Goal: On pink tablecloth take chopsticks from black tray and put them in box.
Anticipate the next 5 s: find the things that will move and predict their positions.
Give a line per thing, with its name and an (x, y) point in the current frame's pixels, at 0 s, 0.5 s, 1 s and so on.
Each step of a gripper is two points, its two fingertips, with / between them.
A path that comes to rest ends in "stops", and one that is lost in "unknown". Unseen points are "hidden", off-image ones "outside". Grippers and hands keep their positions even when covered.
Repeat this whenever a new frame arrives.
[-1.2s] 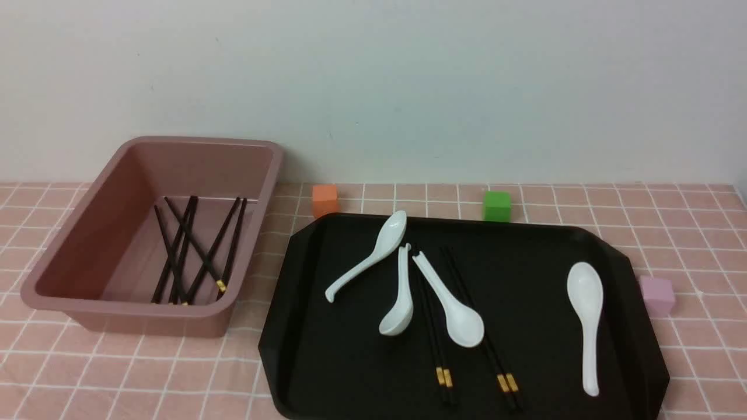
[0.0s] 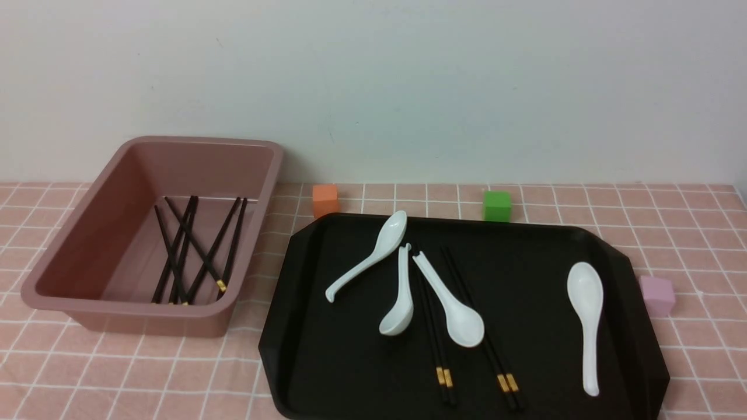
black chopstick pair with gold bands: (481, 328) (481, 328) (481, 328) (481, 328) (491, 323) (504, 317) (517, 312) (423, 139) (213, 142) (183, 212) (189, 248)
robot's right gripper: outside outside (731, 414)/(733, 414) (527, 369)/(536, 365) (478, 387)/(511, 376) (486, 385)/(510, 377) (531, 367)/(545, 361) (447, 217)/(463, 213) (196, 199)/(210, 193) (194, 232)/(210, 226) (199, 167)/(245, 152)

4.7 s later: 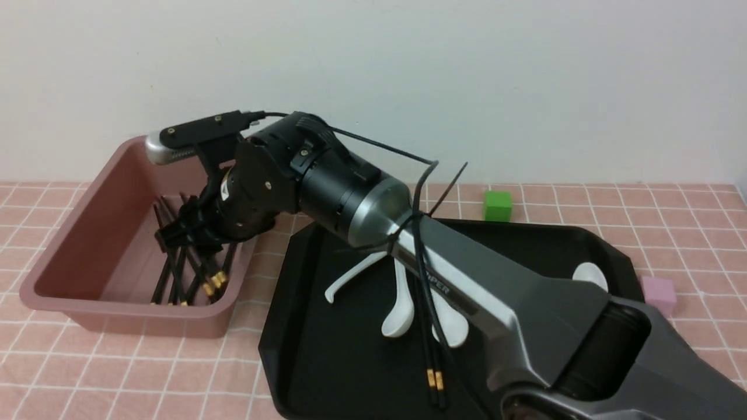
robot's right gripper: (195, 241)/(227, 230) (249, 8)/outside (660, 89)/(660, 89) outside outside outside outside stops

